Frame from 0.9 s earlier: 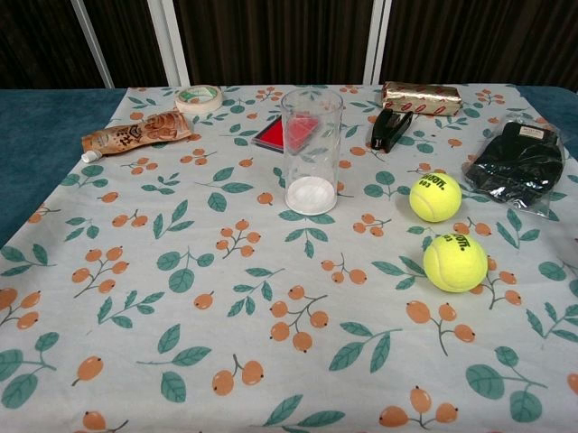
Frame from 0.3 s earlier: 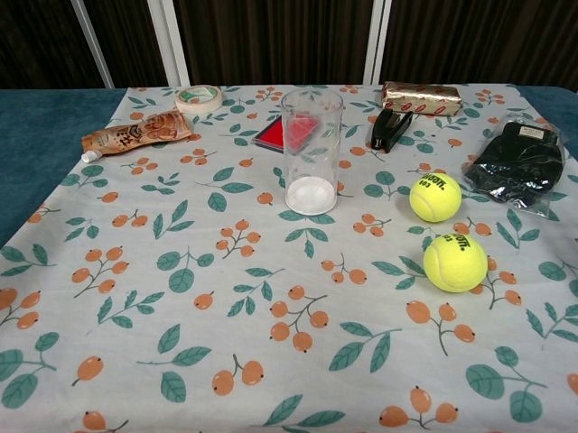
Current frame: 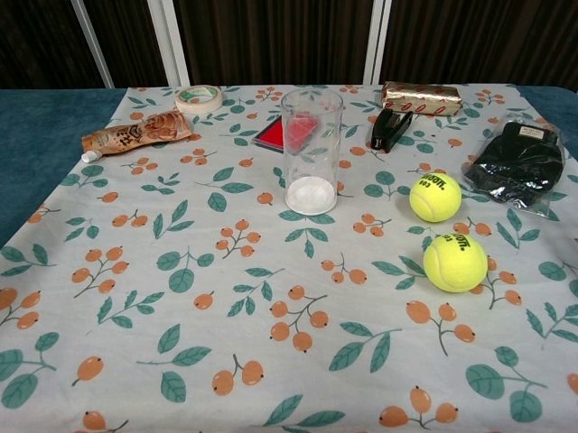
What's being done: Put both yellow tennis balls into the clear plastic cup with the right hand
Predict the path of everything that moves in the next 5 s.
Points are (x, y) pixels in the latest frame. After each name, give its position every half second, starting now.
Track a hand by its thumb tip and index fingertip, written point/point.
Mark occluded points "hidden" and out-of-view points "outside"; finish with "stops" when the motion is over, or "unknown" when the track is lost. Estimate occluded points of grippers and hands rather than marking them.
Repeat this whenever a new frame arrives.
yellow tennis ball: (435, 198) (435, 198) (435, 198) (435, 198) (435, 198) (431, 197) (434, 166) (419, 66) (341, 37) (314, 85) (312, 162)
right robot hand: outside outside (468, 191)/(439, 112) (453, 221)/(424, 146) (437, 231)/(413, 166) (424, 223)/(409, 180) (424, 191)/(414, 150) (404, 95)/(401, 44) (327, 67)/(326, 13) (306, 104)/(291, 64) (323, 96)/(302, 41)

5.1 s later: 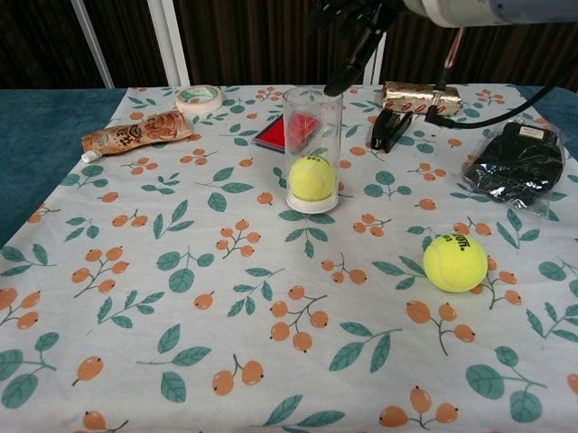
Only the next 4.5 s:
yellow tennis ball: (455, 262) (455, 262) (455, 262) (455, 262) (455, 262) (453, 232) (402, 106) (331, 56) (316, 65) (317, 125)
right robot hand: (327, 91)/(306, 32) (462, 158)/(428, 83) (517, 276)/(470, 185) (486, 309)/(442, 223) (460, 309)/(424, 239) (448, 268)/(423, 215) (396, 139)/(379, 84) (324, 88)/(314, 32) (310, 95)/(297, 42) (325, 90)/(306, 42)

